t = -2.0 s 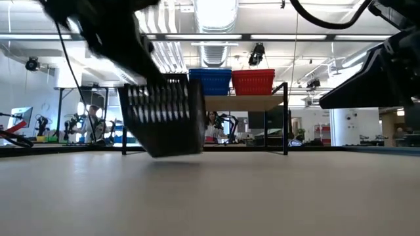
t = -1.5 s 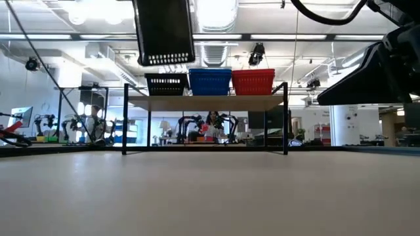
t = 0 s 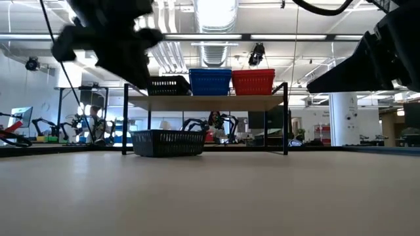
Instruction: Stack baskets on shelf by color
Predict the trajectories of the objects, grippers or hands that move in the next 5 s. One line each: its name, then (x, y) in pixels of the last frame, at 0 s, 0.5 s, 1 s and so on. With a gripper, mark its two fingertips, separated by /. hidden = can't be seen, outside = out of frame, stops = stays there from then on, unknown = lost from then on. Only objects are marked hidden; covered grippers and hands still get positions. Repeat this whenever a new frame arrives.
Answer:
black plastic basket: (169, 143) (166, 137) (161, 121) (157, 39) (162, 54) (163, 66) (164, 81) (165, 84) (166, 84) (168, 84) (170, 83)
robot's left gripper: (149, 86)/(147, 87) (146, 135)/(135, 141) (141, 130)/(141, 131) (150, 28)/(150, 28) (160, 58)/(160, 58) (159, 64)/(159, 64) (158, 64)/(157, 65) (163, 74)/(162, 75) (173, 73)/(170, 74) stops

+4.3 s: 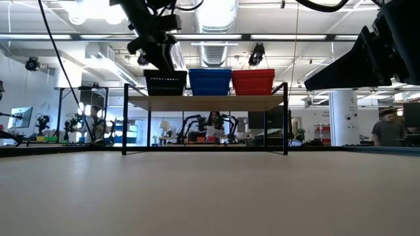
stack of blue baskets: (210, 83) (214, 82) (214, 82) (214, 82) (210, 82) (207, 82) (202, 82) (201, 82) (208, 82) stops
stack of red baskets: (253, 83) (259, 83) (259, 83) (259, 83) (253, 82) (248, 82) (244, 82) (243, 82) (250, 82) stops
robot's left gripper: (172, 74)/(170, 75) (173, 74)/(172, 74) (173, 73)/(172, 74) (168, 50)/(168, 52) (139, 58)/(140, 61) (117, 64)/(119, 67) (136, 70)/(138, 72) (147, 59)/(147, 59) (148, 79)/(148, 79) (150, 65)/(150, 65) (146, 79)/(146, 79)
robot's right gripper: (300, 105)/(301, 104) (300, 105)/(301, 104) (298, 101)/(300, 101) (252, 37)/(252, 38) (244, 70)/(244, 70) (230, 88)/(230, 88) (237, 67)/(237, 67) (284, 65)/(284, 65) (289, 69)/(289, 69) (283, 77)/(283, 77) (264, 88)/(264, 88)

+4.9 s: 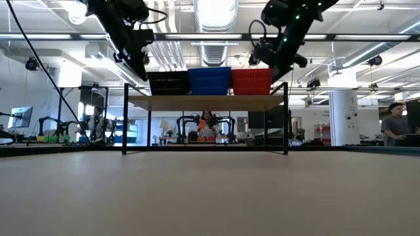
robot's left gripper: (146, 79)/(146, 79) (146, 74)/(146, 74) (144, 76)/(144, 76) (156, 82)/(156, 82) (150, 72)/(150, 72) (136, 51)/(136, 51) (121, 51)/(121, 50) (120, 55)/(120, 55) (123, 51)/(123, 51) (122, 54)/(122, 54) (109, 47)/(109, 47)
robot's right gripper: (268, 88)/(268, 88) (262, 84)/(262, 84) (272, 87)/(272, 87) (270, 89)/(270, 89) (267, 89)/(267, 89) (283, 64)/(283, 64) (316, 53)/(316, 53) (356, 53)/(356, 53) (359, 65)/(359, 65) (358, 67)/(358, 67) (359, 70)/(359, 70)

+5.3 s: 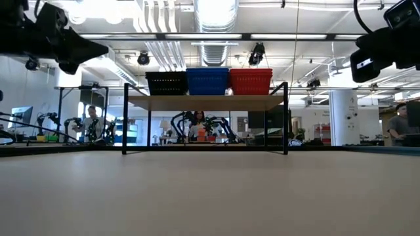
robot's left gripper: (109, 54)/(109, 54) (112, 57)/(112, 57) (113, 64)/(113, 64) (113, 78)/(113, 78) (113, 79)/(113, 79) (105, 66)/(105, 66) (102, 54)/(102, 54) (103, 48)/(103, 48) stops

